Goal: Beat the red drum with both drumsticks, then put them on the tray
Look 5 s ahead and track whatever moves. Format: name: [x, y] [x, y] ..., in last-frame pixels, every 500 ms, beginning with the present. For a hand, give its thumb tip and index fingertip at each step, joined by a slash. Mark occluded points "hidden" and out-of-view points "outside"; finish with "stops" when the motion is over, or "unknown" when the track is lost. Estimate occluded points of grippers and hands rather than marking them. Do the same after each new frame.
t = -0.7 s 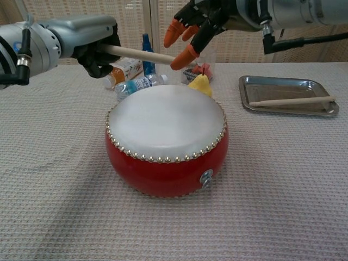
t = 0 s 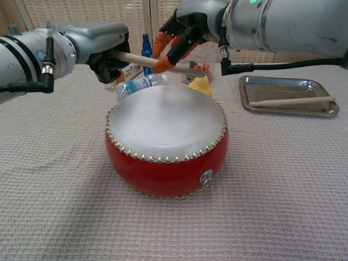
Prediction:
wooden drumstick: [145, 61] [147, 64] [149, 65] [149, 65] [149, 64] [148, 60] [148, 56] [150, 51] [155, 51] [164, 44] [211, 39]
left robot hand: [119, 74]/[125, 64] [121, 76]/[128, 66] [122, 76]/[129, 67] [122, 76]/[130, 67] [122, 74]/[136, 65] [121, 71]/[145, 54] [120, 69]/[149, 39] [117, 71]/[147, 31] [108, 71]/[136, 26] [95, 72]/[123, 25] [77, 73]/[104, 25]
right robot hand: [154, 70]/[155, 57] [149, 72]/[152, 59] [145, 73]/[150, 60] [142, 73]/[149, 60] [142, 73]/[149, 59] [144, 69]/[151, 57] [145, 65]/[153, 53] [147, 60]/[155, 48] [153, 60]/[163, 48] [165, 53]/[175, 41] [209, 49]/[218, 36]

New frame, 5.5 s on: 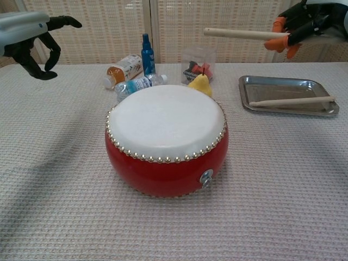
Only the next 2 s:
wooden drumstick: [274, 36] [298, 61] [299, 85] [297, 95] [297, 95]
left robot hand: [57, 75]/[81, 26] [53, 75]/[77, 26] [50, 77]/[73, 28] [41, 78]/[63, 29] [30, 76]/[52, 26]
right robot hand: [266, 45]/[276, 33] [291, 69]/[300, 58] [298, 83]/[301, 73] [307, 77]/[301, 63] [315, 67]/[308, 49]

